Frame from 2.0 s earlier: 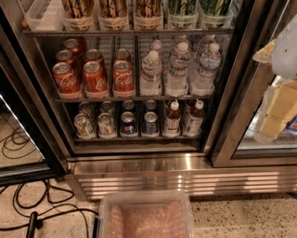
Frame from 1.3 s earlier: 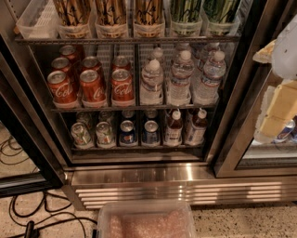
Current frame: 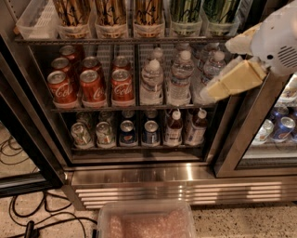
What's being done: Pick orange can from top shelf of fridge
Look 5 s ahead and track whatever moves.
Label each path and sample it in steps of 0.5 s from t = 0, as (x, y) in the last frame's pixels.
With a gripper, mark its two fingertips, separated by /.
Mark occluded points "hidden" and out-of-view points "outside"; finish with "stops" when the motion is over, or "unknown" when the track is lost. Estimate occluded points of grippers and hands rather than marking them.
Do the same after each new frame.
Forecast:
robot gripper: (202, 97)/(227, 45) (202, 98)/(230, 41) (195, 98)/(226, 44) (165, 90)/(205, 41) (148, 64)/(192, 21) (147, 64)/(197, 16) (141, 65)/(196, 15) (126, 50)/(181, 8) (114, 36)/(174, 1) (115, 31)/(173, 0) (114, 29)/(171, 0)

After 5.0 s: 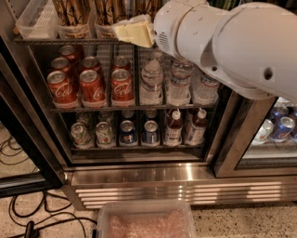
orange LaCroix can: (149, 14) (149, 14) (149, 14) (149, 14) (149, 14) (149, 14) (149, 14) (149, 14) (148, 14) (148, 12) (147, 4)
robot gripper: (114, 29)/(171, 0) (115, 30)/(166, 0) (117, 30)/(162, 0) (125, 30)/(168, 1) (128, 27)/(168, 0) (127, 19)/(166, 0) (127, 11)/(164, 0) (127, 6)/(162, 0) (127, 6)/(161, 0) (128, 4)/(161, 0) (130, 0)/(162, 0)

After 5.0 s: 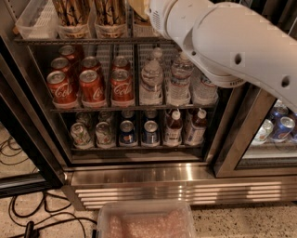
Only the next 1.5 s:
orange LaCroix can: (147, 4) (147, 7) (149, 23) (152, 37)
robot gripper: (130, 0)/(162, 0) (131, 0)/(165, 0) (130, 16)/(169, 8) (128, 32)/(173, 15)

